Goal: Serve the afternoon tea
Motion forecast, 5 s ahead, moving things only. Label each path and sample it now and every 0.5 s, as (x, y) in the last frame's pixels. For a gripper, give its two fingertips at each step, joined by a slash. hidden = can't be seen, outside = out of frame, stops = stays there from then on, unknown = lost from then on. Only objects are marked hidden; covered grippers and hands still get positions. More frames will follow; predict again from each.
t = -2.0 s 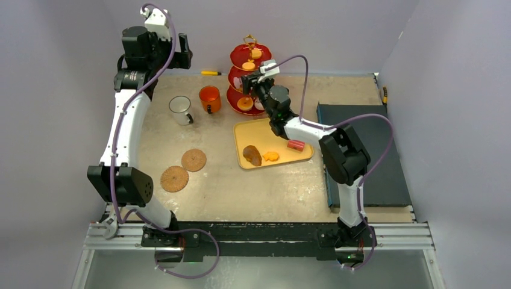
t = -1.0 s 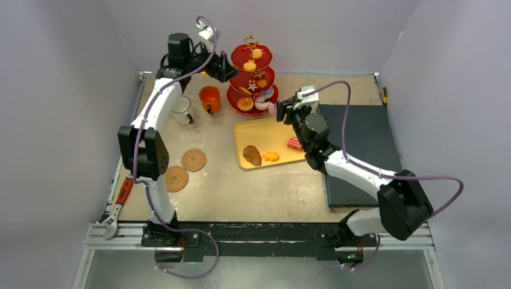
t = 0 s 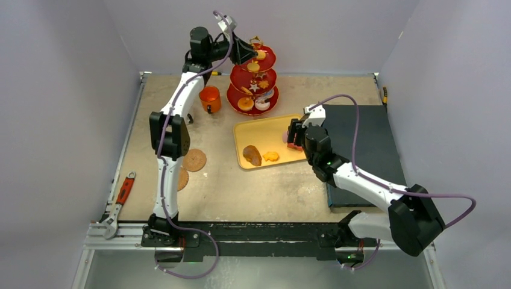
pink-tipped tongs: (296, 134) (297, 135) (298, 134) (298, 134) (300, 133) (300, 134) (301, 135) (300, 134) (295, 132) (278, 121) (264, 115)
pink striped cake slice: (295, 146) (295, 146) (295, 146) (295, 146) (295, 146) (296, 146) (296, 147) (295, 146) (289, 141) (268, 125) (254, 114)
small orange biscuit: (247, 90) (246, 90) (245, 90) (245, 91) (250, 92) (262, 93) stops
robot's left gripper: (254, 48)/(258, 53) (258, 46)/(260, 49) (240, 35)/(250, 49) (253, 36)/(261, 52) (258, 41)/(260, 43) (264, 38)/(268, 40) (245, 35)/(259, 41) (235, 30)/(259, 41) (203, 28)/(230, 38) (188, 30)/(216, 40) (184, 37)/(212, 46)
robot's right gripper: (290, 126)/(305, 125) (291, 127)/(305, 127) (291, 127)/(305, 127) (292, 125)/(306, 125) (294, 125)/(307, 125) (295, 125)/(309, 125) (296, 129)/(311, 130) (297, 129)/(313, 131) (293, 127)/(303, 128) (275, 110)/(284, 110) (257, 105)/(264, 105)

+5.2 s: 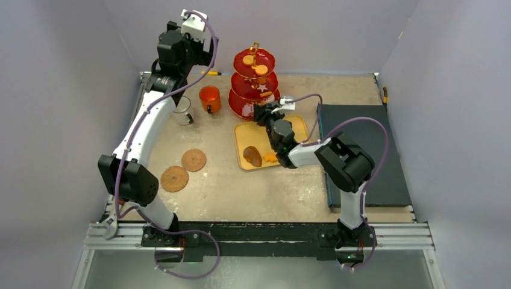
pink-tipped tongs: (260, 113) (262, 114) (261, 135) (260, 155) (251, 143) (245, 126) (243, 111) (245, 116) (262, 139) (271, 152) (272, 151)
brown croissant: (252, 156) (252, 156) (252, 156) (252, 156) (241, 141) (236, 121) (236, 105) (239, 106) stops
robot's left gripper: (185, 38)/(212, 47) (186, 41)/(213, 51) (188, 45)/(214, 55) (188, 47)/(214, 58) (186, 47)/(212, 57) stops
robot's right gripper: (256, 103)/(264, 104) (256, 103)/(269, 106) (255, 121)/(271, 119) (252, 148)/(266, 142) (250, 145)/(256, 141) (237, 106)/(243, 103) (238, 101)/(244, 99) (238, 105)/(253, 101) (260, 135)/(275, 130) (266, 145)/(282, 141) (267, 149)/(279, 146)

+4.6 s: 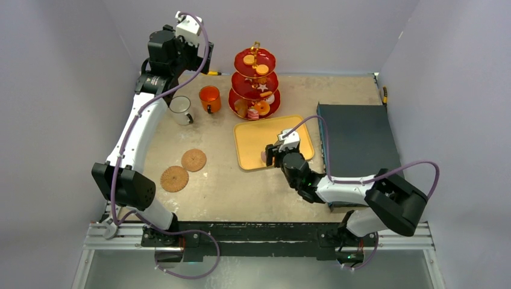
pink-tipped tongs: (273, 155) (272, 150) (270, 145) (271, 123) (261, 99) (254, 93) (253, 90) (252, 88) (260, 93) (267, 125) (271, 138)
orange fish-shaped pastry: (270, 158) (267, 152) (264, 146) (262, 122) (252, 99) (246, 93) stops
robot's left gripper: (183, 45)/(210, 55) (184, 46)/(210, 56) (184, 47)/(210, 58) (184, 47)/(210, 58) (184, 47)/(210, 58) (184, 47)/(210, 58) (184, 47)/(210, 58) (182, 47)/(209, 58) (181, 48)/(207, 58) (177, 55)/(204, 67) (170, 56)/(199, 69)
robot's right gripper: (266, 147)/(282, 143) (267, 149)/(278, 146) (269, 146)/(275, 144) (266, 115)/(273, 113) (255, 84)/(262, 82) (250, 82)/(256, 81) (245, 82)/(257, 81) (246, 76)/(261, 75) (256, 84)/(269, 82) (264, 123)/(274, 125) (266, 133)/(275, 137)

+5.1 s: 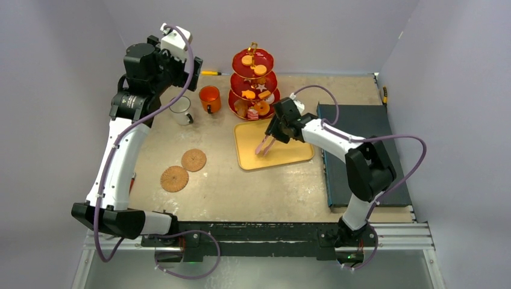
round woven coaster: (193, 160) (193, 160) (193, 160) (193, 160) (193, 160) (193, 160) (193, 160) (194, 160) (200, 162) (221, 167) (226, 169)
robot's left gripper: (171, 56)/(199, 70) (173, 60)/(200, 74) (173, 61)/(201, 75) (174, 63)/(201, 77) (174, 78)/(201, 87) (173, 81)/(200, 90) (173, 81)/(199, 90) (154, 88)/(180, 93) (146, 121)/(167, 131) (159, 146)/(171, 165) (170, 155)/(177, 176)
robot's right gripper: (268, 133)/(276, 137) (272, 135)/(282, 142) (271, 126)/(285, 138) (240, 126)/(257, 129) (232, 141)/(238, 139) (242, 143)/(242, 143) (238, 138)/(251, 136) (194, 156)/(205, 146) (203, 163)/(209, 156) (225, 170)/(232, 164) (230, 173)/(238, 166)

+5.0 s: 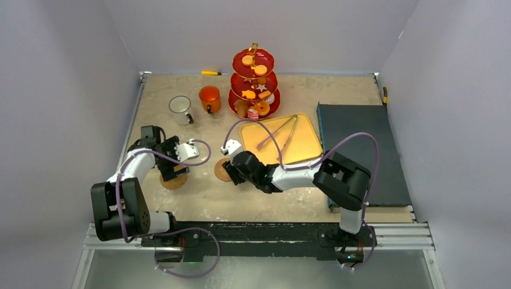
round woven coaster: (173, 177) (179, 169) (183, 171) stops
white mug with black rim: (181, 110) (181, 110) hidden (181, 110) (181, 111) (181, 113) (182, 116) (184, 120) (187, 124) (194, 131) (206, 140)
robot's left gripper: (170, 154)/(176, 175) (176, 146)/(183, 168) (177, 118)/(189, 138) (166, 87)/(182, 99) (170, 95)/(179, 102) (177, 107)/(178, 108) (177, 121)/(178, 121) (177, 120)/(178, 120) (181, 122)/(183, 122) (184, 123)/(186, 123) (182, 121)/(202, 127)
robot's right gripper: (230, 173)/(238, 166) (227, 170)/(237, 162) (225, 170)/(239, 159) (223, 163)/(242, 150) (224, 154)/(243, 142) (220, 150)/(238, 137) (216, 145)/(234, 132) (204, 140)/(221, 125) (194, 140)/(208, 124) (200, 136)/(203, 133) (209, 143)/(210, 141)

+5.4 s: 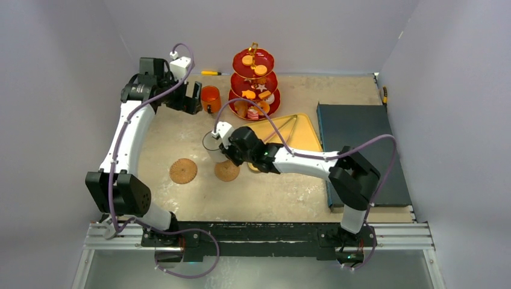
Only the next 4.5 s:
white mug with black rim: (215, 147) (220, 155) (223, 162) stops
orange mug: (210, 99) (210, 99) (210, 99) (210, 99) (210, 99) (210, 99) (210, 99) (210, 99) (211, 100) (206, 109)
robot's left gripper: (181, 101)/(202, 108) (171, 103)/(193, 108) (171, 103)/(193, 108) (171, 103)/(193, 109) (171, 104)/(193, 109) (172, 104)/(194, 110) (184, 92)/(202, 99) (198, 85)/(208, 93) (208, 92)/(210, 94) (202, 101)/(203, 102)
robot's right gripper: (226, 154)/(228, 153) (238, 167)/(239, 165) (232, 170)/(234, 169) (235, 174)/(236, 172) (233, 173)/(234, 171) (230, 177)/(241, 163) (234, 167)/(249, 152) (243, 156)/(259, 144) (243, 154)/(259, 143) (240, 139)/(257, 129)

